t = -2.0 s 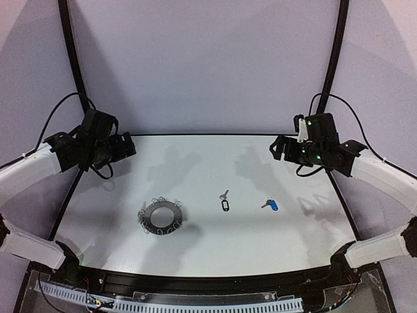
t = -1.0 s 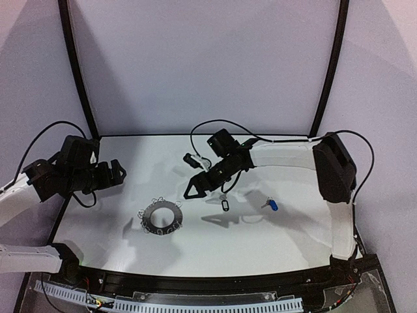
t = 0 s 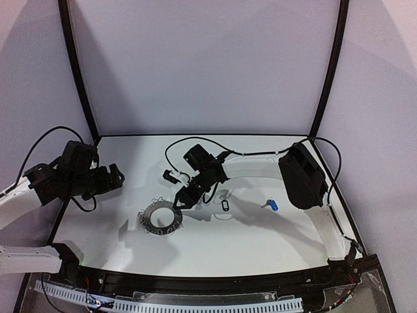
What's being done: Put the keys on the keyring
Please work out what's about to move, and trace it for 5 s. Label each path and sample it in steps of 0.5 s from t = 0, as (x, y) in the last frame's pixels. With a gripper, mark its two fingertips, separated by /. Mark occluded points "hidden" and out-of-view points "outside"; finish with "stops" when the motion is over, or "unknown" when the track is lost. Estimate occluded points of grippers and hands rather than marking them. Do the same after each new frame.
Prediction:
metal disc with keyrings: (162, 217) (162, 217) (163, 218) (170, 208) (183, 191) (196, 174) (192, 177) (193, 176) (191, 171) (189, 169) (189, 177)
left gripper: (123, 175)/(124, 179) (123, 177)/(124, 180) (124, 177)/(125, 180) (141, 176)/(142, 179) (163, 170)/(163, 173) (182, 162)/(182, 165) (186, 158)/(186, 161) (188, 159)/(188, 162) (184, 157)/(184, 160) (180, 158)/(180, 161) (176, 168)/(176, 171)
right gripper: (173, 207)/(179, 208) (175, 206)/(177, 208) (177, 207)/(179, 209) (177, 190)/(179, 193) (179, 170)/(181, 173) (182, 152)/(183, 155) (182, 152)/(184, 155) (184, 152)/(186, 155) (196, 144)/(193, 156) (209, 144)/(203, 165) (228, 171)/(219, 194)

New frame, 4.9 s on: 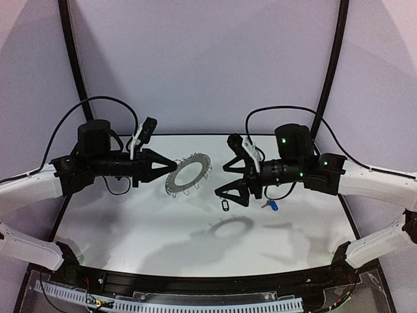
metal disc with keyrings: (188, 173) (191, 186) (184, 176) (169, 175) (165, 174) (164, 176) (163, 179) (163, 179) (167, 179) (182, 179) (194, 181)
key with black tag: (225, 201) (225, 201) (225, 201) (225, 201) (225, 201) (225, 201) (224, 201) (223, 200) (222, 184) (215, 178) (204, 180)
left gripper: (177, 164)/(177, 168) (174, 177)/(174, 181) (172, 167)/(172, 169) (163, 166)/(163, 169) (159, 166)/(159, 168) (158, 167)/(158, 170) (158, 169)/(158, 172) (158, 170)/(158, 172) (161, 170)/(161, 172) (173, 169)/(173, 172) (181, 173)/(181, 176)
right gripper: (223, 168)/(215, 192) (243, 181)/(229, 199) (234, 191)/(235, 202) (226, 197)/(233, 200) (223, 197)/(228, 200) (223, 198)/(226, 200) (222, 199)/(225, 200) (222, 197)/(224, 198) (223, 177)/(224, 180) (214, 168)/(214, 171) (202, 169)/(203, 172)

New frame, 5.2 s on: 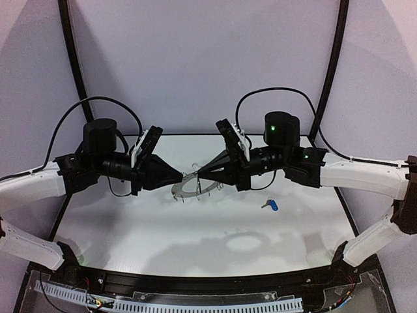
metal disc with keyrings: (197, 183) (202, 185) (203, 185) (202, 188) (201, 189) (200, 189) (200, 188) (200, 187) (198, 187) (196, 186) (189, 173)
key with black tag: (199, 183) (198, 183) (200, 181) (202, 183) (197, 185) (197, 185) (197, 184) (197, 184) (197, 183) (196, 182) (192, 166)
left gripper: (182, 175)/(182, 179) (187, 176)/(187, 179) (190, 175)/(189, 178) (191, 177)/(190, 180) (190, 177)/(189, 181) (190, 177)/(189, 181) (190, 177)/(189, 181) (190, 177)/(189, 181) (189, 176)/(188, 180) (188, 175)/(187, 178) (184, 161)/(184, 164)
right gripper: (197, 172)/(198, 175) (197, 174)/(197, 177) (201, 169)/(202, 172) (197, 169)/(198, 173) (196, 175)/(197, 178) (196, 174)/(197, 178) (196, 173)/(196, 177) (195, 172)/(196, 175) (193, 172)/(194, 175) (192, 171)/(192, 174) (185, 155)/(186, 159)

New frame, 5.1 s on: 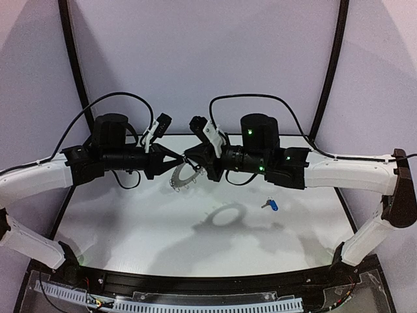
metal disc with keyrings: (188, 170) (180, 175) (183, 192) (188, 203) (189, 206) (188, 205) (188, 203) (188, 202) (188, 199) (187, 198) (190, 190)
key with black tag: (191, 163) (182, 164) (186, 177) (191, 186) (193, 189) (194, 188) (194, 184) (194, 182) (194, 180) (194, 178) (196, 172)
left gripper: (183, 158)/(183, 161) (176, 157)/(177, 162) (162, 148)/(167, 163) (163, 152)/(167, 171) (180, 168)/(178, 184) (186, 176)/(183, 187) (185, 178)/(184, 185) (186, 180)/(185, 184) (186, 180)/(185, 184) (188, 177)/(187, 180) (186, 169)/(186, 172)
right gripper: (184, 152)/(185, 155) (176, 153)/(177, 156) (178, 165)/(180, 169) (183, 176)/(184, 179) (185, 180)/(187, 183) (186, 179)/(188, 183) (186, 176)/(187, 179) (185, 173)/(186, 176) (184, 171)/(185, 175) (185, 169)/(186, 172) (190, 164)/(191, 168)

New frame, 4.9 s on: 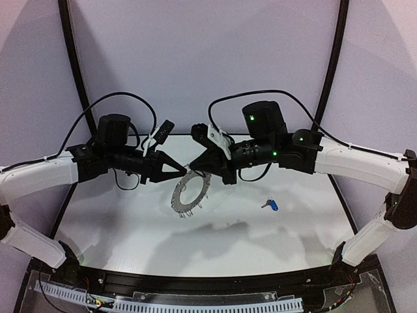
metal disc with keyrings: (191, 191) (184, 183) (184, 182) (194, 196) (193, 209) (193, 211) stops
key with black tag: (197, 173) (192, 169) (191, 169) (197, 182) (199, 192) (200, 194) (200, 194) (200, 195) (199, 195) (197, 195) (195, 194)
left gripper: (186, 170)/(186, 173) (187, 160)/(186, 163) (185, 157)/(186, 161) (184, 163)/(187, 176) (182, 163)/(182, 185) (186, 168)/(182, 188) (190, 175)/(182, 191) (195, 181)/(183, 194) (194, 185)/(185, 198) stops
right gripper: (189, 165)/(190, 168) (191, 160)/(192, 163) (189, 158)/(190, 161) (190, 170)/(191, 173) (192, 179)/(193, 183) (192, 182)/(194, 185) (192, 183)/(194, 186) (192, 184)/(194, 188) (191, 184)/(192, 188) stops

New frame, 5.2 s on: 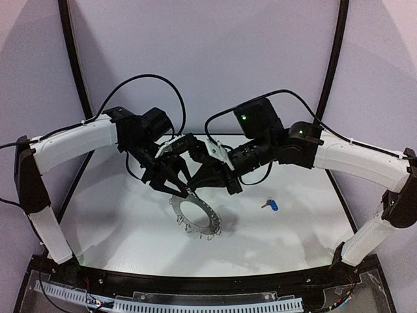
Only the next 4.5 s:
metal disc with keyrings: (195, 213) (193, 212) (193, 210) (199, 204) (205, 199) (206, 197) (205, 195) (205, 194) (202, 196) (201, 191)
key with black tag: (194, 194) (194, 186) (195, 178) (201, 172) (206, 167) (206, 165) (204, 164) (202, 163) hidden hidden
left gripper: (191, 185)/(186, 195) (191, 188)/(190, 196) (192, 189)/(194, 195) (198, 184)/(200, 190) (203, 180)/(205, 184) (205, 178)/(206, 182) (205, 176)/(206, 181) (205, 175)/(205, 179) (203, 177)/(204, 182) (202, 173)/(202, 177)
right gripper: (187, 184)/(189, 187) (190, 177)/(192, 180) (194, 170)/(195, 173) (200, 165)/(201, 168) (206, 161)/(207, 164) (206, 159)/(206, 163) (204, 159)/(204, 162) (202, 158)/(202, 161) (198, 162)/(199, 165) (198, 162)/(199, 165)

